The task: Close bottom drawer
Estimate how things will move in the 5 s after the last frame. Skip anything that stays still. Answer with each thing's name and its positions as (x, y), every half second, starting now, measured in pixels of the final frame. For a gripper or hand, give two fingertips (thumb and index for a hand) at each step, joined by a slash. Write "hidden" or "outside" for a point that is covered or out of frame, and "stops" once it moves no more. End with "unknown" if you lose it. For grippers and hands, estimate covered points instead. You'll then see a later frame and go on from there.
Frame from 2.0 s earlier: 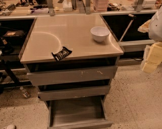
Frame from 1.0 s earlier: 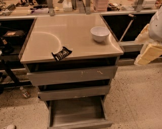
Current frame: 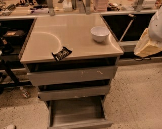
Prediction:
robot gripper with yellow fingers: (135, 54)/(134, 51) (133, 69)/(132, 66) (127, 94)/(126, 91) (117, 114)/(115, 111) (113, 121)/(112, 118) (110, 128)/(109, 125) outside outside outside outside outside
human hand, holding a controller on the left: outside outside (1, 107)/(4, 104) outside outside (2, 111)/(6, 108) (8, 108)/(15, 104) (0, 105)/(4, 103) outside (2, 113)/(7, 111) (2, 113)/(6, 110)

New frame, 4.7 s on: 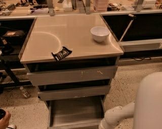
gray wooden drawer: (78, 113) (78, 113) (78, 113) (78, 113) (78, 113) (78, 111) (77, 110) stops
robot gripper with yellow fingers: outside outside outside (98, 128)/(97, 128) (97, 128)/(96, 128) (97, 128)/(96, 126) (97, 128)/(96, 126) (96, 128)/(96, 126) (94, 128)/(97, 125) (92, 128)/(98, 123) (92, 128)/(98, 123)
human hand, holding a controller on the left: (2, 113)/(7, 111) (1, 112)/(5, 110) (1, 111)/(3, 108) (0, 110)/(2, 107) outside outside outside outside outside outside outside

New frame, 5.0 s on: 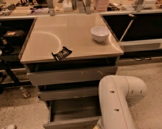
gray wooden drawer: (77, 109) (77, 109) (77, 109) (77, 109) (77, 109) (77, 108) (77, 107) (77, 106) (76, 103) stops
robot gripper with yellow fingers: (92, 128)/(98, 123) (95, 128)/(97, 125) (95, 127)/(95, 124) (95, 126)/(94, 123) (94, 124)/(93, 122) (93, 123)/(93, 121) (93, 122)/(92, 120) (91, 124)/(93, 119) (88, 128)/(95, 114) (88, 127)/(95, 114) (90, 125)/(94, 117)

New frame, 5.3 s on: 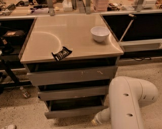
gray wooden drawer: (76, 103) (76, 103) (76, 103) (76, 103) (76, 103) (76, 103) (76, 103) (76, 102) (76, 101) (76, 100) (75, 98)
robot gripper with yellow fingers: (92, 122)/(92, 120) (92, 121)/(92, 119) (91, 119)/(91, 117) (90, 117)/(89, 115) (89, 115)/(88, 113) (88, 114)/(88, 113) (88, 114)/(88, 113) (86, 117)/(90, 111) stops

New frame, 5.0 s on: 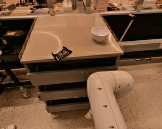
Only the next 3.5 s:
robot gripper with yellow fingers: (86, 117)/(90, 110) (87, 114)/(88, 112) (88, 114)/(88, 113) (87, 111)/(86, 109) (85, 108)/(84, 106) (84, 106)/(84, 105) (84, 106)/(84, 105) (82, 108)/(85, 103)

